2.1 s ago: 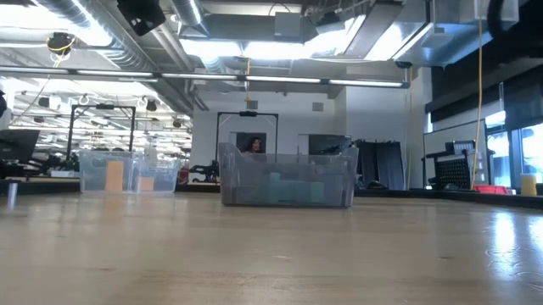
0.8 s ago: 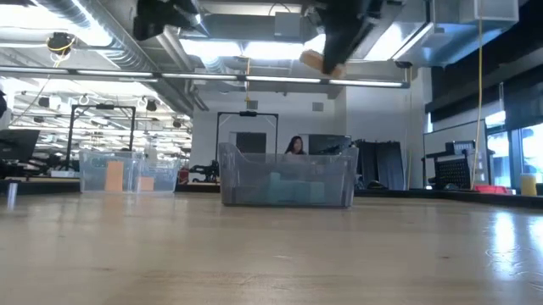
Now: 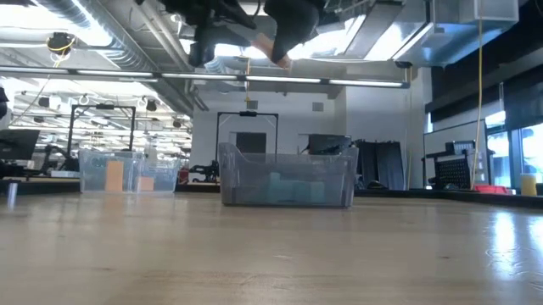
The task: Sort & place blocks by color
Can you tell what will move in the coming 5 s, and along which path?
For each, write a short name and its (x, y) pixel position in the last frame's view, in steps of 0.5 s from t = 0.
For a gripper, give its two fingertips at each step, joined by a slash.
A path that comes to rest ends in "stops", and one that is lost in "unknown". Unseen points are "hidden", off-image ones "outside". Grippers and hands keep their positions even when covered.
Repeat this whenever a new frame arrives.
orange rectangular block: (271, 51) (261, 47) (258, 50) (253, 58) (235, 82) (175, 106) (136, 126) (133, 148) (122, 183) stops
robot's left gripper: (251, 42)/(255, 28) (256, 45)/(260, 32) (260, 55)/(262, 50) (259, 60)/(261, 55) (239, 80)/(242, 77) (172, 108)/(176, 107) (136, 126)/(140, 126) (132, 147)/(138, 147) (132, 153)/(139, 153) (155, 95)/(159, 92) (129, 7)/(129, 7)
robot's right gripper: (277, 62)/(281, 58) (266, 56)/(271, 52) (265, 55)/(270, 51) (261, 54)/(268, 49) (264, 22)/(271, 20) outside outside outside outside outside outside

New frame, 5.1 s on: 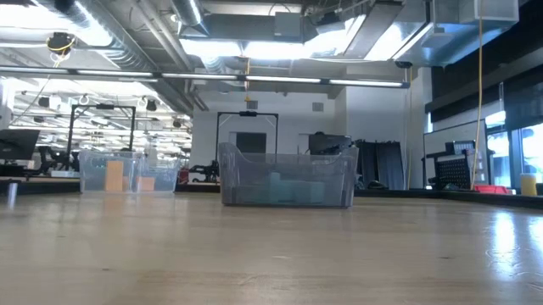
robot's left gripper: outside outside outside outside outside (150, 20)/(150, 20) (165, 62)/(165, 62) (163, 97)/(163, 97) (162, 84)/(162, 84) (156, 73)/(156, 73) (155, 72)/(155, 72)
robot's right gripper: outside outside outside outside outside outside outside outside outside (448, 17)/(448, 17) (460, 44)/(460, 44)

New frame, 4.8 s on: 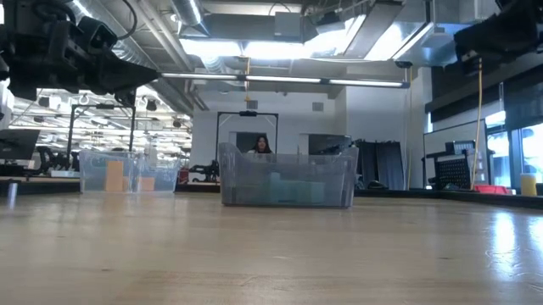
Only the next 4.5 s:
robot's left gripper: (156, 73)/(156, 73) (153, 70)/(153, 70) (150, 77)/(150, 77) (137, 73)/(137, 73) (140, 96)/(140, 96) (153, 132)/(153, 132) stops
robot's right gripper: (456, 36)/(456, 36) (461, 65)/(461, 65) (460, 83)/(460, 83) stops

